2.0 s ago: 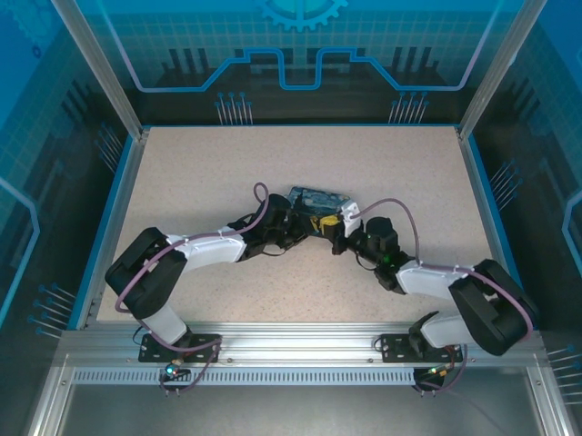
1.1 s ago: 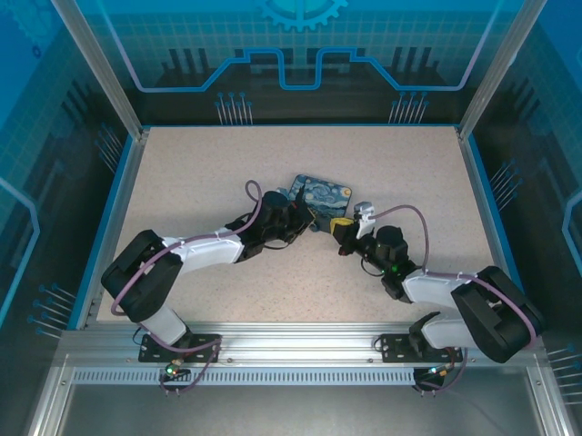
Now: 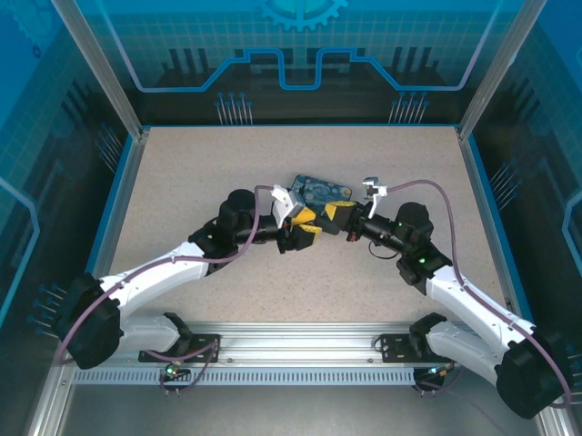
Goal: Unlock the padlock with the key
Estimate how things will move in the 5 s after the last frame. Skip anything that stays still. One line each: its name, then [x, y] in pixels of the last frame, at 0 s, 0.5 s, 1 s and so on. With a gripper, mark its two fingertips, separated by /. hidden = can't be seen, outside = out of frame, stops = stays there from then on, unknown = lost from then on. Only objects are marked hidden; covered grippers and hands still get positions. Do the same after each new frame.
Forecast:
small metal key: [324, 213] [324, 218] [323, 218] [322, 218] [322, 217] [321, 216] [318, 217] [316, 217] [315, 218] [316, 222] [319, 227]
robot's left gripper: [315, 217]/[321, 231] [322, 219]/[325, 228] [324, 222]/[324, 225] [323, 222]/[327, 231] [325, 221]/[330, 235] [324, 217]/[330, 228] [311, 220]/[321, 236] [314, 216]/[324, 233] [318, 216]/[324, 226] [320, 224]/[320, 225] [317, 232]/[317, 233]
robot's right gripper: [329, 206]/[329, 205] [327, 212]/[327, 212] [325, 214]/[326, 214] [325, 213]/[325, 213] [325, 212]/[325, 212] [326, 210]/[326, 210] [321, 213]/[321, 213] [320, 213]/[320, 213] [318, 215]/[318, 215] [319, 217]/[319, 217] [330, 222]/[335, 219]

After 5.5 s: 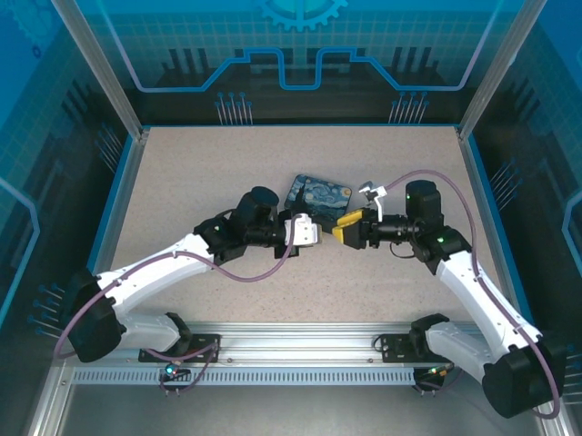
small metal key: [322, 233] [322, 235] [323, 237] [323, 238] [322, 229] [318, 211] [316, 206] [314, 207] [313, 207] [312, 215] [312, 223]
robot's left gripper: [317, 237]/[317, 238] [317, 243]/[317, 243] [317, 244]/[317, 244] [316, 239]/[316, 249] [294, 214]/[304, 237] [297, 201]/[305, 205] [309, 203]/[313, 202] [311, 203]/[313, 202] [309, 203]/[309, 203] [309, 213]/[309, 213] [310, 222]/[310, 222]
robot's right gripper: [334, 231]/[338, 223] [319, 242]/[321, 234] [318, 243]/[319, 239] [319, 241]/[319, 241] [328, 232]/[328, 232] [323, 209]/[323, 209] [321, 206]/[321, 206] [318, 208]/[318, 208] [319, 213]/[322, 211] [327, 235]/[329, 221] [310, 236]/[311, 224]

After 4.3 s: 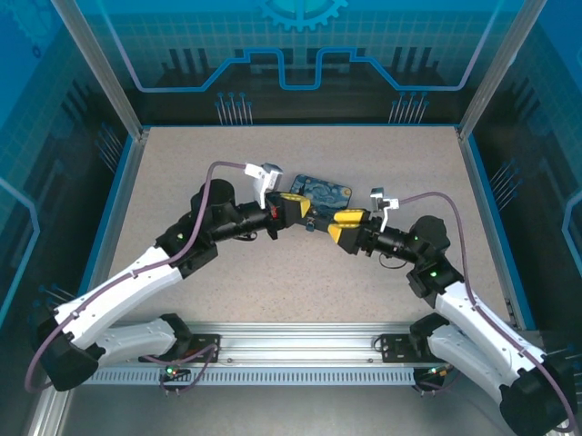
blue Starry Night tin box: [318, 204] [318, 204] [318, 204] [318, 204] [318, 204] [318, 204] [318, 204] [318, 204] [316, 206] [311, 211] [308, 212]
small blue padlock: [311, 224] [311, 224] hidden hidden [311, 224] [311, 224] [311, 224] [311, 224] [308, 227] [303, 231] [302, 233]
small metal key: [312, 208] [313, 222] [312, 224] [310, 226] [309, 229] [319, 224] [324, 206] hidden hidden hidden hidden
robot's left gripper: [309, 203]/[309, 203] [309, 221]/[309, 222] [311, 222]/[311, 222] [310, 222]/[311, 222] [307, 215]/[311, 223] [275, 202]/[287, 211] [281, 227]/[298, 235] [291, 230]/[308, 241] [292, 230]/[309, 241] [293, 229]/[310, 240] [288, 233]/[304, 243]
robot's right gripper: [331, 226]/[336, 216] [314, 236]/[315, 221] [309, 234]/[309, 229] [310, 232]/[310, 231] [312, 232]/[312, 232] [323, 226]/[323, 226] [328, 214]/[328, 214] [318, 188]/[318, 188] [311, 191]/[311, 191] [305, 200]/[305, 200] [304, 200]/[304, 200]

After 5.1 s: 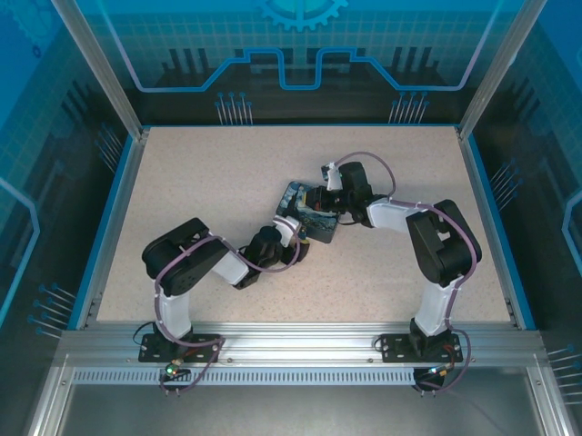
small blue padlock: [302, 233] [305, 234] [301, 232] [303, 232] [305, 231] [304, 229] [301, 223] [302, 222] [303, 220] [304, 221] [306, 224]
robot's left gripper: [290, 232]/[306, 242] [300, 236]/[310, 244] [295, 232]/[303, 238] [301, 233]/[307, 238] [304, 234]/[310, 239] [305, 232]/[312, 238] [303, 228]/[310, 231] [302, 225]/[309, 228] [302, 223]/[308, 225] stops
robot's right gripper: [304, 200]/[304, 200] [303, 200]/[303, 200] [302, 201]/[302, 201] [302, 201]/[302, 201] [302, 201]/[302, 201] [302, 201]/[302, 201] [301, 203]/[301, 203] [300, 203]/[300, 203] [300, 203]/[300, 203] [306, 208]/[306, 208] [328, 243]/[328, 243]

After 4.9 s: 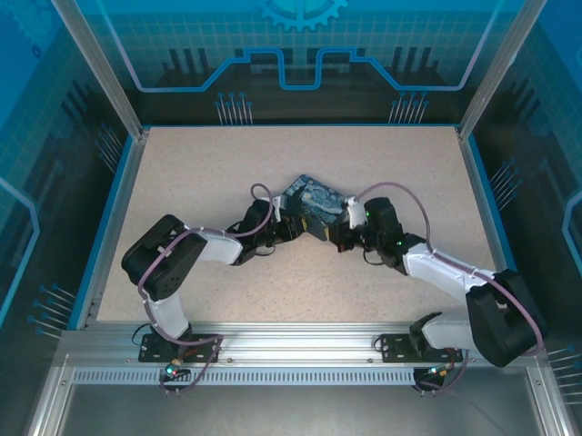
small metal key: [325, 226] [322, 238] [319, 237] [317, 232] [317, 233] [319, 234] [319, 235] [317, 233] [316, 230] stops
robot's right gripper: [327, 230]/[327, 230] [322, 247]/[322, 247] [322, 238]/[322, 238] [319, 236]/[319, 236] [320, 236]/[320, 236] [322, 239]/[322, 239] [322, 240]/[322, 240] [319, 236]/[320, 236] [318, 233]/[318, 233] [317, 229]/[317, 229] [317, 228]/[317, 228]

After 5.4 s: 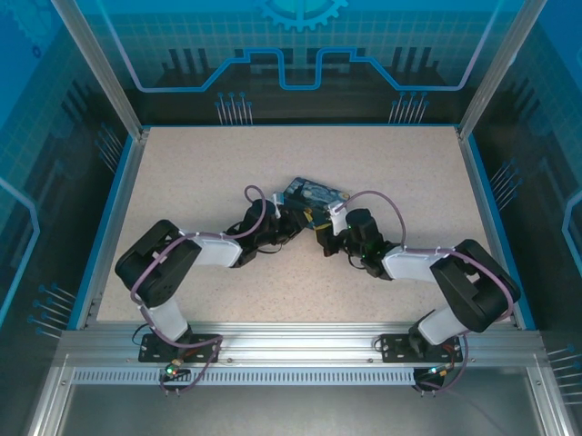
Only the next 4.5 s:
small blue padlock: [310, 223] [311, 222] [312, 222] [313, 223] [314, 226] [314, 228] [309, 230] [305, 234] stops
robot's left gripper: [307, 223]/[309, 220] [308, 222]/[310, 220] [309, 222]/[312, 220] [310, 221]/[312, 218] [311, 230]/[313, 228] [308, 241]/[316, 234] [293, 242]/[301, 233] [293, 240]/[300, 230] [299, 242]/[306, 232] [303, 239]/[307, 233]
robot's right gripper: [316, 229]/[316, 229] [318, 229]/[318, 229] [320, 227]/[320, 227] [319, 226]/[319, 226] [320, 236]/[321, 236] [320, 235]/[320, 235] [317, 239]/[317, 239] [312, 242]/[312, 242] stops

